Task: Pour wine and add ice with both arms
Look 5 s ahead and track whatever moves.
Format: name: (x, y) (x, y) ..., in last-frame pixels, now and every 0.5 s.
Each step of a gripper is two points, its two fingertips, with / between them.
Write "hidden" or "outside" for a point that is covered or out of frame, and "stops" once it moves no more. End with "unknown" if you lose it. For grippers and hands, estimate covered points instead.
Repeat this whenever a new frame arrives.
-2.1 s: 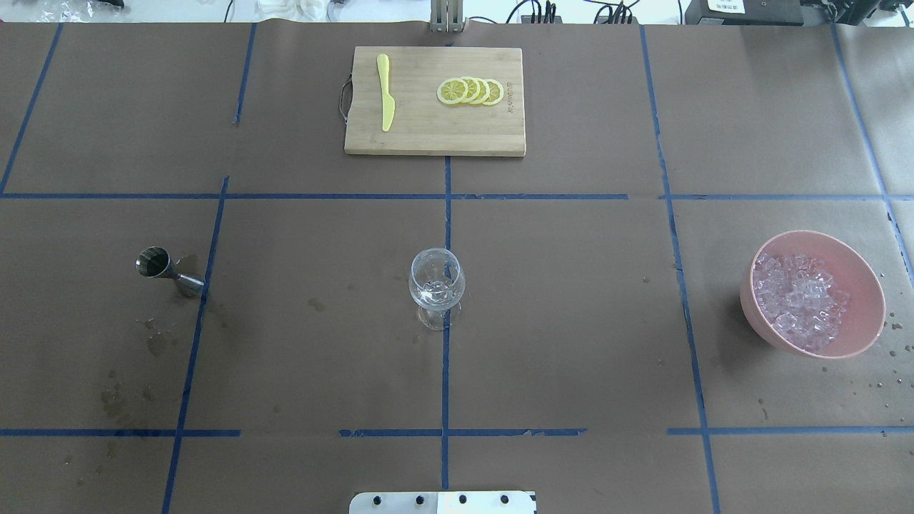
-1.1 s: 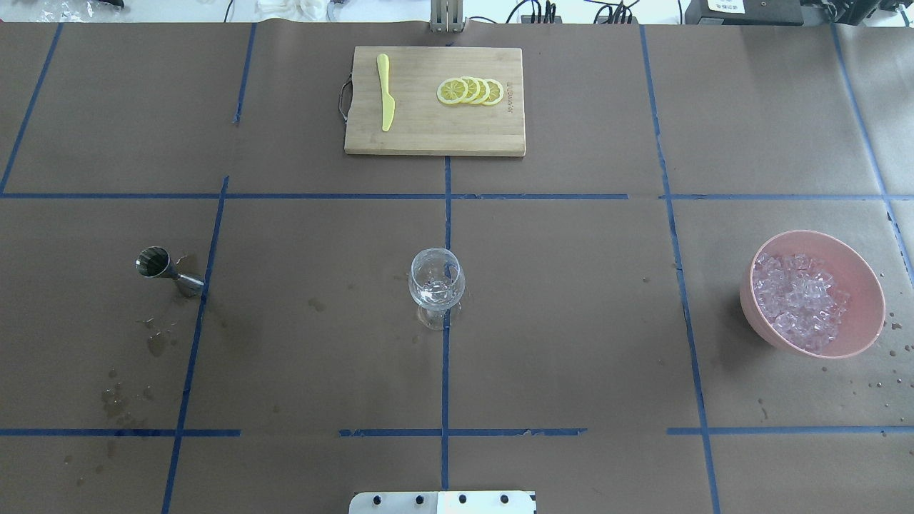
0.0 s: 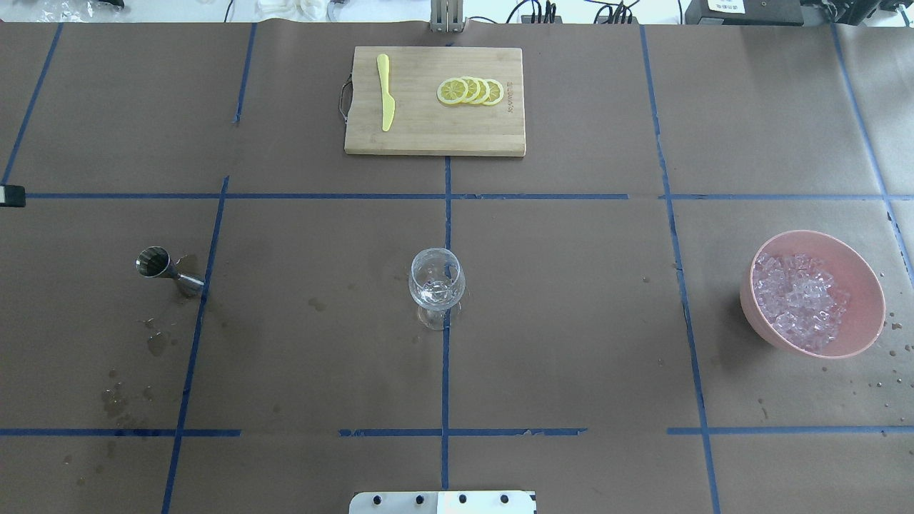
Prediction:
robot's left gripper: outside/(22, 197) (23, 257)/(87, 253) (79, 315)/(142, 305) (109, 313)/(170, 306) (131, 301)/(189, 296) (148, 296)/(204, 291) (144, 292)/(198, 287) (153, 272)/(207, 268) (158, 261)/(206, 257) (161, 256)/(197, 253) (164, 258)/(197, 255)

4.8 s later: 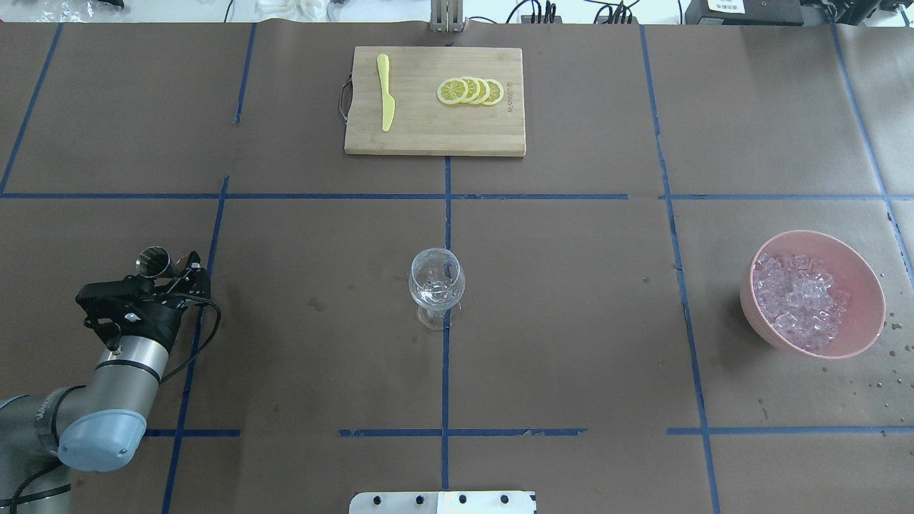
steel jigger: (171, 273) (170, 273) (169, 269) (170, 253) (179, 221) (193, 189) (211, 173) (233, 177) (260, 186) (299, 210) (339, 231)
robot's left gripper: (162, 257)/(197, 254) (166, 260)/(198, 257) (174, 258)/(189, 257) (179, 242)/(192, 241) (191, 211)/(204, 210) (203, 171)/(218, 172) (216, 152)/(231, 155) (240, 160)/(255, 164) (272, 174)/(286, 179) (309, 195)/(323, 201) (358, 220)/(372, 227)
robot's right gripper: outside outside outside outside outside outside (889, 202)/outside (854, 247)/(911, 250) (829, 268)/(885, 270) (818, 275)/(874, 276) (806, 278)/(862, 278)

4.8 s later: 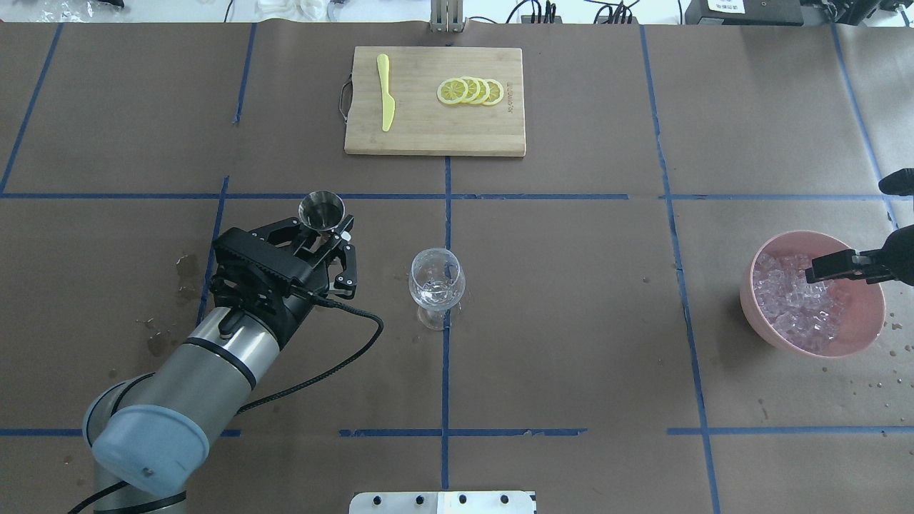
steel jigger: (327, 227) (366, 241) (389, 249) (384, 246) (378, 243) (374, 239) (371, 232) (369, 226) (373, 221) (358, 217) (313, 226)
robot's left gripper: (340, 212)/(354, 219) (389, 234)/(402, 242) (387, 229)/(399, 239) (381, 224)/(390, 235) (378, 219)/(384, 230) (374, 212)/(378, 223) (370, 202)/(372, 213) (371, 195)/(371, 206) (378, 193)/(378, 203) (369, 186)/(370, 197) (323, 195)/(327, 205)

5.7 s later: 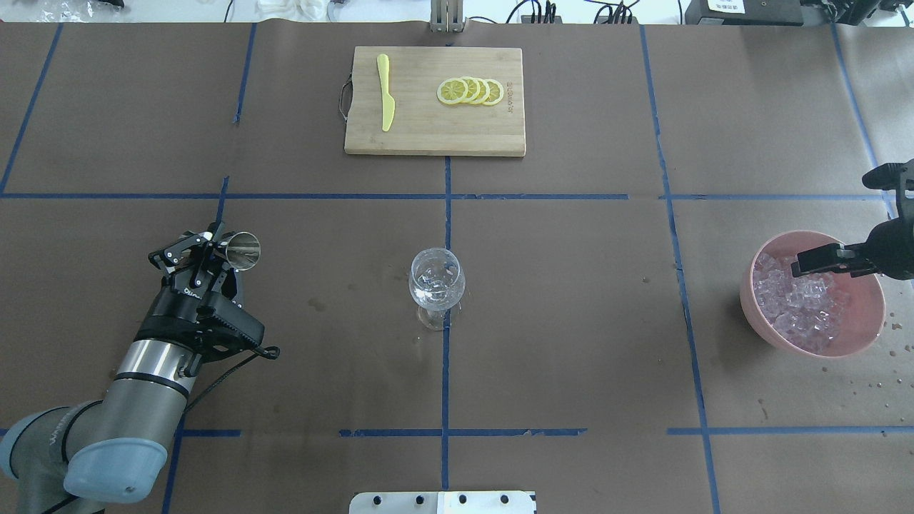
steel jigger: (223, 251) (206, 254) (195, 250) (183, 247) (180, 248) (177, 248) (178, 251) (177, 256) (169, 260) (164, 260) (160, 259)
clear ice cube: (798, 290) (798, 290) (798, 290) (798, 290) (800, 285) (803, 280) (800, 267) (787, 252) (762, 234) (750, 226) (747, 223)
robot's left gripper: (221, 223)/(231, 232) (202, 228)/(214, 236) (192, 222)/(205, 229) (181, 219)/(194, 226) (175, 219)/(188, 226) (173, 225)/(187, 231) (183, 234)/(197, 238) (186, 243)/(199, 246) (177, 249)/(189, 250) stops
robot's right gripper: (794, 271)/(848, 271) (798, 274)/(853, 274) (794, 286)/(847, 286) (794, 292)/(836, 292) (805, 295)/(821, 294) (806, 290)/(821, 290) (801, 272)/(816, 271) (786, 257)/(801, 258) (757, 240)/(772, 242) (746, 231)/(761, 233) (745, 229)/(760, 231)

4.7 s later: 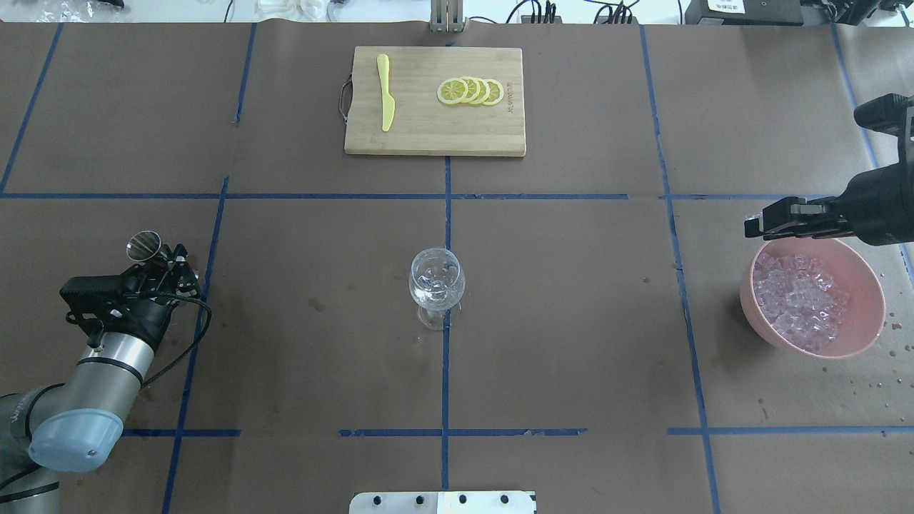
clear ice cube: (748, 224) (747, 222) (734, 216) (699, 203) (666, 193) (646, 198) (631, 202) (607, 203) (559, 214) (501, 239) (450, 264)
robot's left gripper: (171, 247)/(183, 247) (168, 248)/(180, 247) (165, 245)/(177, 244) (165, 247)/(177, 246) (164, 247)/(180, 246) (157, 248)/(186, 246) (143, 253)/(198, 252) (143, 265)/(198, 266) (127, 288)/(182, 291) (141, 312)/(196, 317) (145, 322)/(204, 328)
robot's right gripper: (745, 230)/(760, 232) (744, 228)/(759, 230) (741, 226)/(756, 227) (715, 207)/(730, 210) (660, 200)/(674, 205) (642, 205)/(656, 209) (626, 208)/(640, 212) (605, 212)/(620, 216) (560, 218)/(577, 222) (500, 240)/(518, 244) (450, 270)/(468, 273)

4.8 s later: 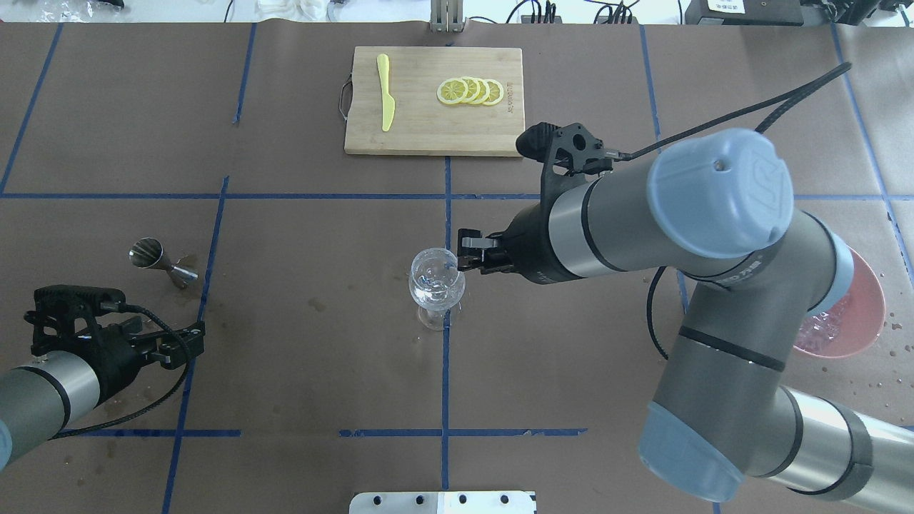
clear ice cube: (463, 257) (426, 276) (424, 280) (436, 284) stops
robot's left gripper: (144, 321)/(202, 326) (144, 323)/(205, 328) (128, 316)/(191, 321) (115, 308)/(180, 314) (77, 263)/(143, 276) (56, 191)/(124, 205) (26, 132)/(95, 151) outside outside outside outside
robot's right gripper: (463, 261)/(481, 264) (432, 286)/(451, 287) (418, 284)/(438, 287) (399, 263)/(462, 274) (434, 231)/(500, 245) (547, 189)/(613, 193) (684, 170)/(745, 158) (826, 152)/(881, 133) outside outside outside

